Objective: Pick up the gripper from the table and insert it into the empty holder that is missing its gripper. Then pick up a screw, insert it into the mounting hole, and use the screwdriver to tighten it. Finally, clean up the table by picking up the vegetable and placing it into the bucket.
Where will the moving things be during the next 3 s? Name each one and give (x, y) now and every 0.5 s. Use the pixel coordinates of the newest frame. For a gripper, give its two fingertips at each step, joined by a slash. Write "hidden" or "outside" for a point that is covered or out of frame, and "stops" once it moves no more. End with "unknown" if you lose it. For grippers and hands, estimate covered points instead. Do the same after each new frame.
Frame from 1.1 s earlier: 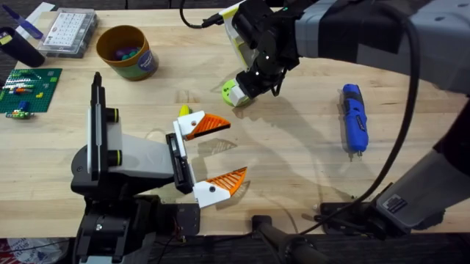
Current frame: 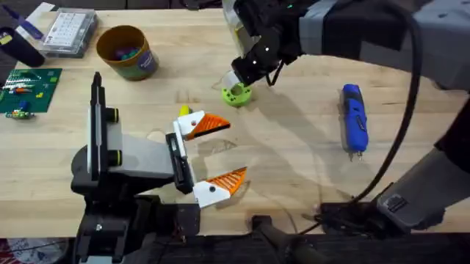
green plastic ring with holes: (236, 94) (236, 94) (236, 94) (229, 84) stops
right gripper: (227, 85)/(232, 76) (228, 87)/(233, 78) (231, 87)/(234, 78) (234, 85)/(237, 77) (235, 84)/(238, 76) (237, 82)/(239, 73) (234, 80)/(237, 71)

